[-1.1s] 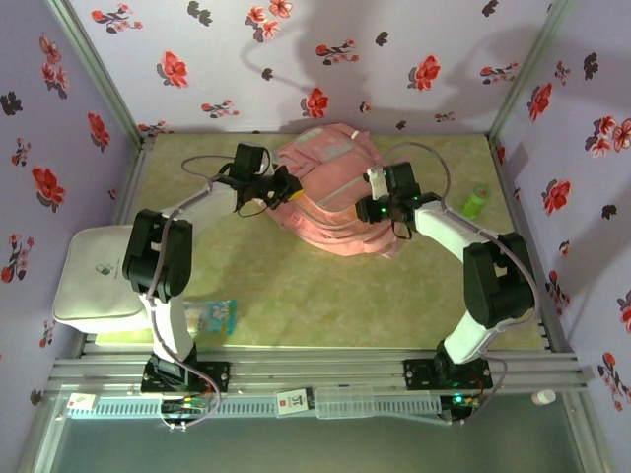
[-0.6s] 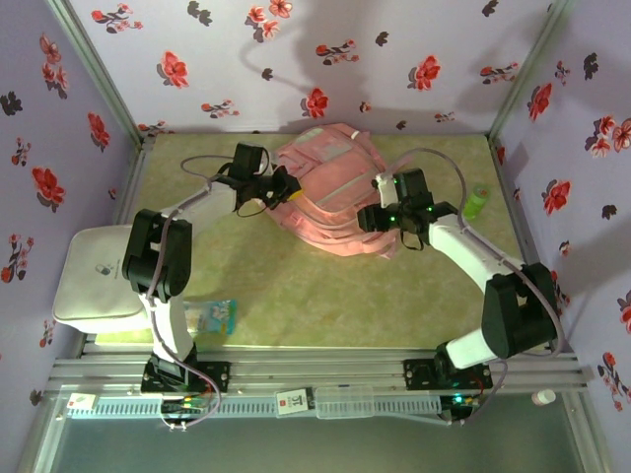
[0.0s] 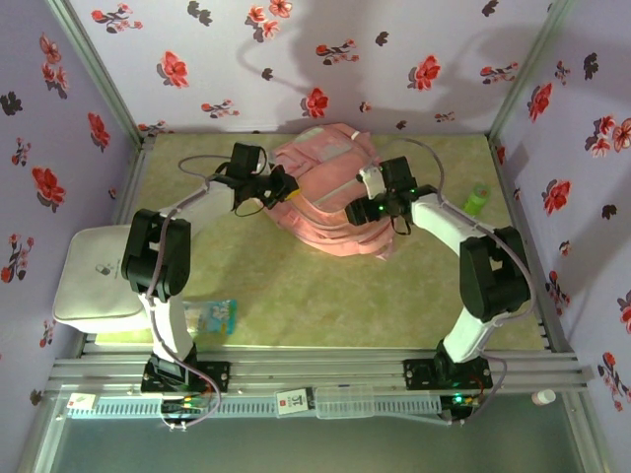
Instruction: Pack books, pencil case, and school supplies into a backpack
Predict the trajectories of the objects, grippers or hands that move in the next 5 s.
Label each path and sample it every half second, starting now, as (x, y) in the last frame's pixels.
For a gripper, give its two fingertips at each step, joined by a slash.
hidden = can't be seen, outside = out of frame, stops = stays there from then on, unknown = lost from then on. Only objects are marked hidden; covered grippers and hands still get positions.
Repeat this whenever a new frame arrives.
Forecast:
pink backpack: (331, 190) (329, 190) (327, 190) (319, 193) (311, 196) (306, 199) (303, 200) stops
left gripper: (296, 195)/(294, 191) (294, 194)/(292, 190) (293, 193)/(291, 189) (275, 195)/(275, 190) (256, 198)/(259, 190) (247, 200)/(250, 192) (251, 202)/(252, 195) (255, 204)/(253, 199) stops
right gripper: (349, 219)/(347, 212) (346, 218)/(344, 212) (346, 218)/(343, 213) (335, 220)/(332, 215) (324, 222)/(321, 217) (317, 225)/(314, 219) (316, 227)/(313, 221) (315, 230)/(312, 222) (330, 230)/(326, 220) (336, 223)/(332, 214) (347, 215)/(344, 206)

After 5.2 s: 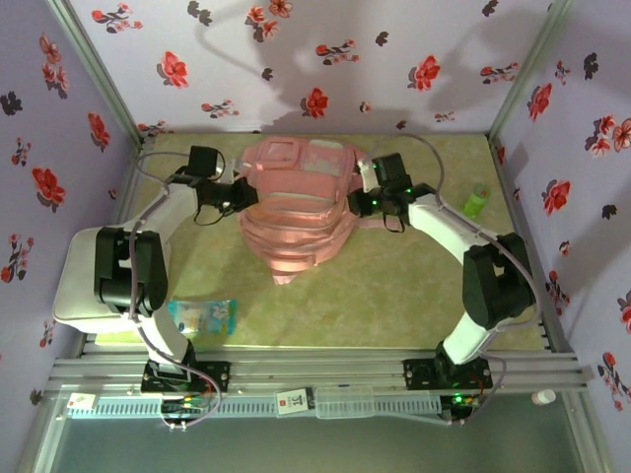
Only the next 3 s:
left gripper: (256, 205)/(254, 197) (245, 188)/(241, 176) (214, 196)/(169, 191) (211, 222)/(157, 227) (210, 215)/(154, 223) stops
right gripper: (352, 212)/(349, 203) (375, 202)/(386, 191) (407, 209)/(463, 217) (422, 221)/(474, 232) (416, 216)/(470, 223) (418, 216)/(472, 225) (421, 216)/(474, 228)

